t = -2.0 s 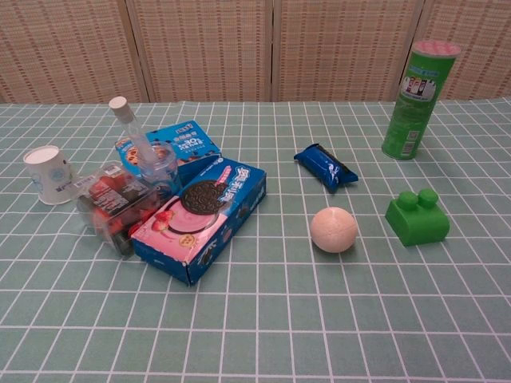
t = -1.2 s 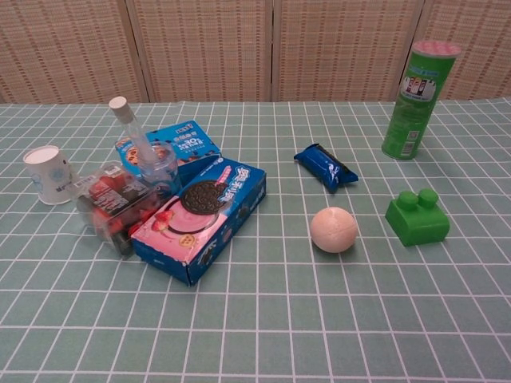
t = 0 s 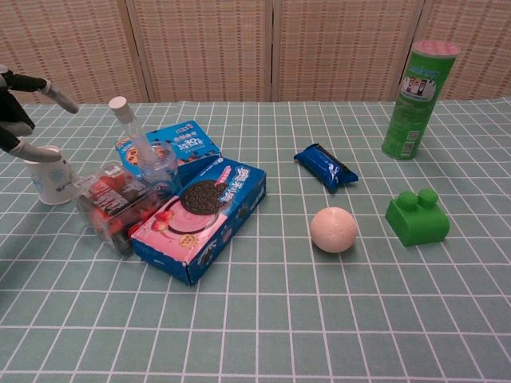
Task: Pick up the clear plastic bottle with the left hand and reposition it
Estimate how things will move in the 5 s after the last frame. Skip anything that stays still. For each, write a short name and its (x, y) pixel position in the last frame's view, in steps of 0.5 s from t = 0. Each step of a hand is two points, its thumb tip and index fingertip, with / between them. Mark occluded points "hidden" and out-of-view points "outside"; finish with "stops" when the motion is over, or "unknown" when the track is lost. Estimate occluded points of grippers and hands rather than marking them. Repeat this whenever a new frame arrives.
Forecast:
clear test tube with white stopper: (144, 148) (144, 148) (144, 148) (147, 148) (145, 148) (145, 148) (146, 146) (147, 142) (146, 134) (133, 95) (101, 61)
left robot hand: (59, 157)/(77, 111) (108, 154)/(125, 117) (145, 150)/(157, 117) (158, 147)/(164, 120) (159, 146)/(158, 127) (162, 147)/(160, 129) (161, 138)/(159, 128) (160, 130)/(155, 127) (160, 119)/(153, 117) (146, 76)/(140, 73) (105, 26)/(96, 21)

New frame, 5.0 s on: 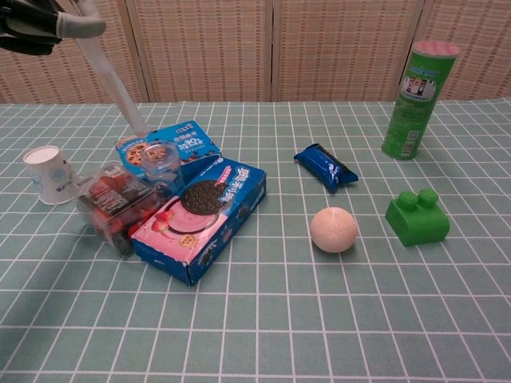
clear test tube with white stopper: (101, 61) (26, 61) (6, 132) hidden (12, 127) (4, 145) (13, 122) (5, 151) (17, 131) (3, 144) (25, 97)
robot's left hand: (62, 8) outside outside outside outside outside outside outside outside outside outside

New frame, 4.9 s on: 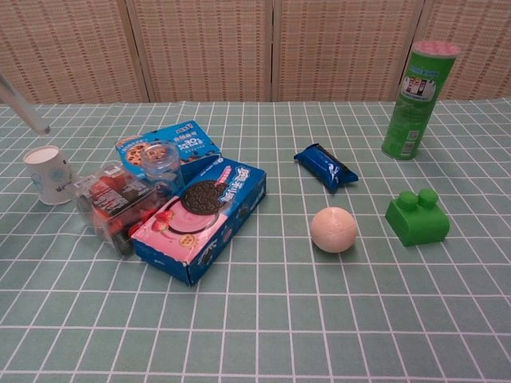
clear test tube with white stopper: (16, 101) (60, 80) (99, 69) (118, 78) (123, 95) (133, 118) (141, 131) (148, 142) (148, 150) stops
left robot hand: outside outside (104, 31)/(96, 26) (127, 44)/(120, 39) (134, 67)/(126, 62) (144, 95)/(136, 89) (155, 113)/(149, 108) (163, 130)/(163, 120) (163, 154)/(168, 112) (122, 154)/(131, 102) (39, 167)/(61, 111)

